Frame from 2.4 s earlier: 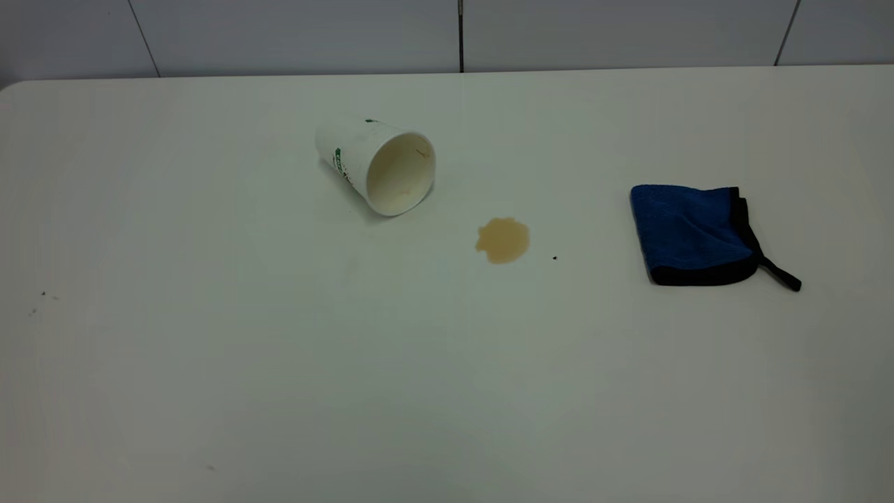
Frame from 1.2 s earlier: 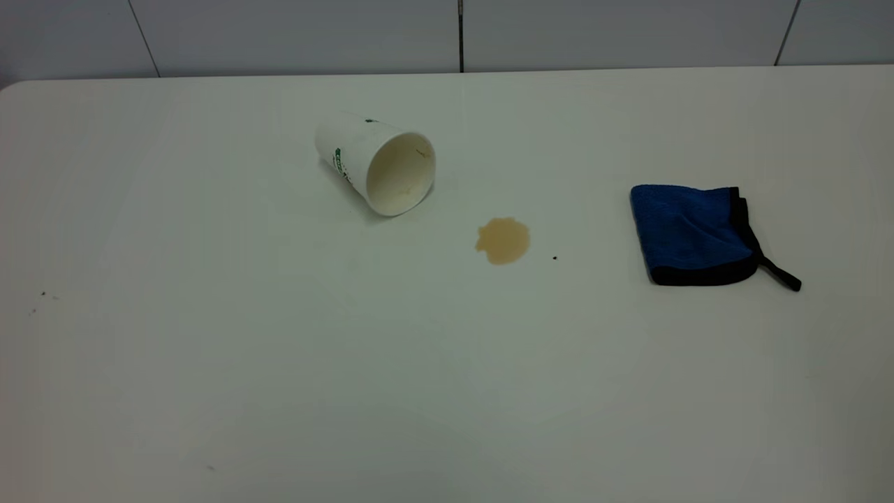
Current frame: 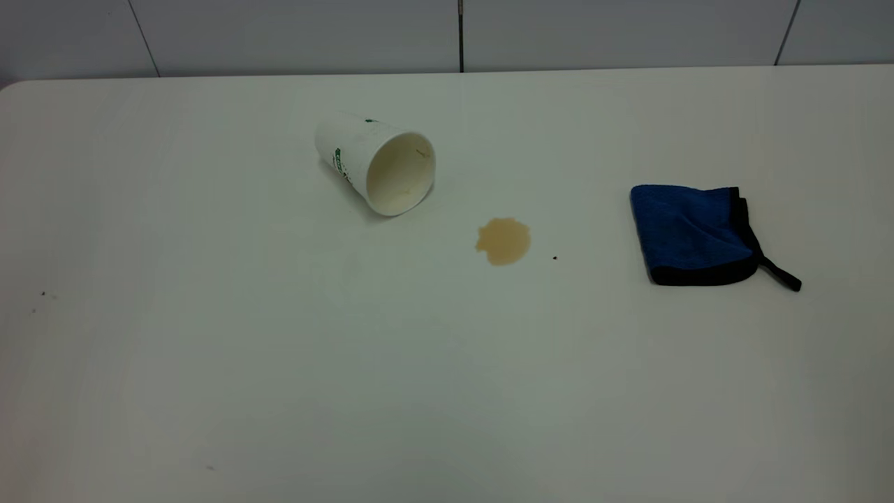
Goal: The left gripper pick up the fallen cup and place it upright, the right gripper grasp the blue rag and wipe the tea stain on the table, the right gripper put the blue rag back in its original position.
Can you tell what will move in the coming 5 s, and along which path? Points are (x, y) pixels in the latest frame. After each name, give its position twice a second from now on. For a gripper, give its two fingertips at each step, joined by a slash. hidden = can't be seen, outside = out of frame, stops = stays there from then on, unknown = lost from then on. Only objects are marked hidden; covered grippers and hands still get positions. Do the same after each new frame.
white paper cup: (379, 166) (379, 166) (379, 166) (379, 166) (379, 166) (376, 166) (368, 142) (362, 149) (356, 160) (354, 167) (354, 172)
robot's left gripper: outside outside (308, 80)/(358, 102) (375, 101)/(419, 134) (372, 119)/(412, 157) (354, 122)/(391, 162) (337, 108)/(339, 110) (303, 94)/(304, 95) (307, 139)/(307, 139) (319, 167)/(324, 167) (302, 139)/(345, 141)

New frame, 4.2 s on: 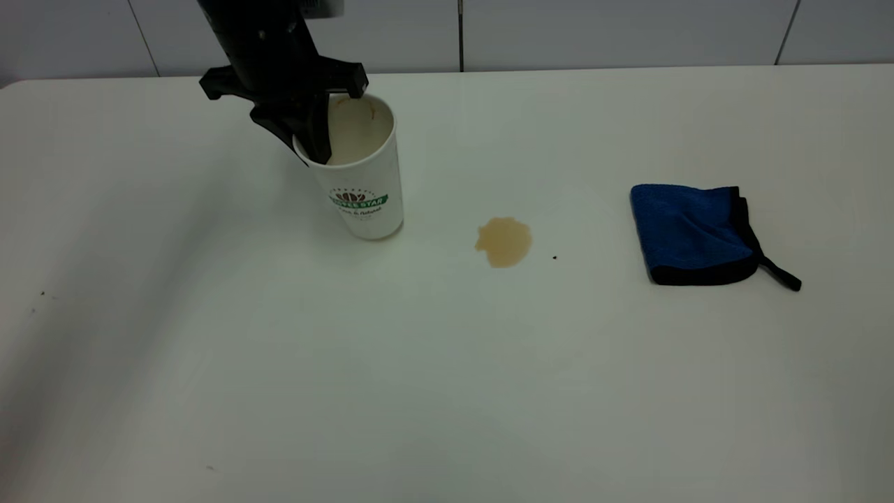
robot's left gripper: (320, 155)/(321, 155) (310, 163)/(334, 164) (296, 87)/(342, 88) outside outside outside outside outside outside outside outside

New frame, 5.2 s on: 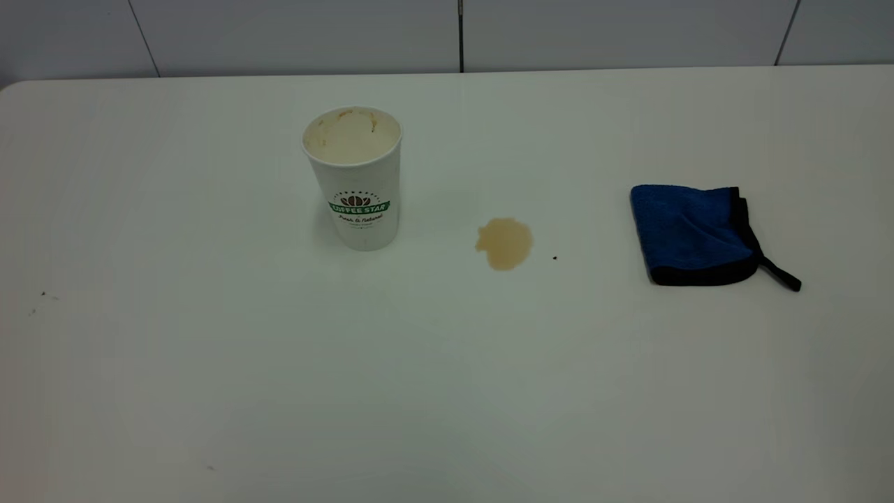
blue rag with black trim: (697, 236) (697, 236) (697, 236) (696, 235) (694, 232) (639, 224) (547, 232) (516, 299) (563, 239) (518, 277) (606, 248)
robot's right gripper: outside outside (888, 104)/outside (733, 204)/(780, 185) (689, 228)/(731, 212) (662, 208)/(667, 206) (531, 215)/(535, 211) (519, 289)/(523, 286) (562, 221)/(567, 217) (520, 263)/(526, 262) (676, 222)/(683, 222)

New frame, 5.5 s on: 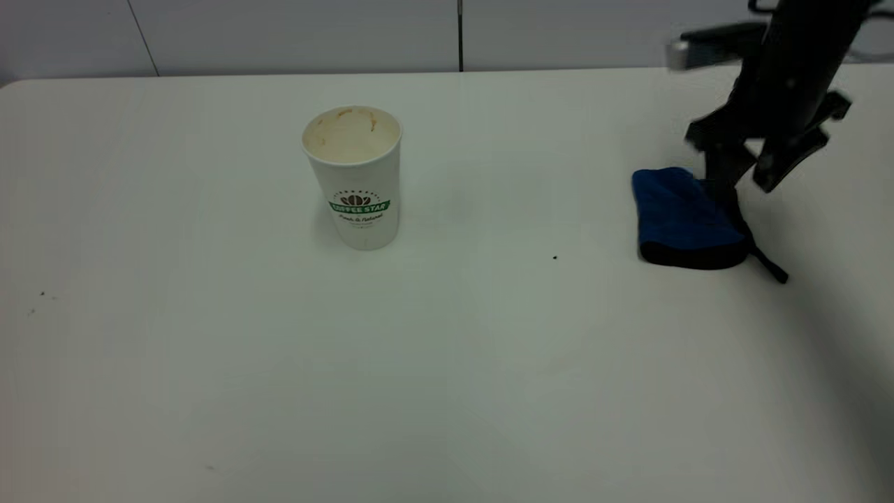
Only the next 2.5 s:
robot's right gripper: (707, 199)/(752, 188) outside outside outside outside outside

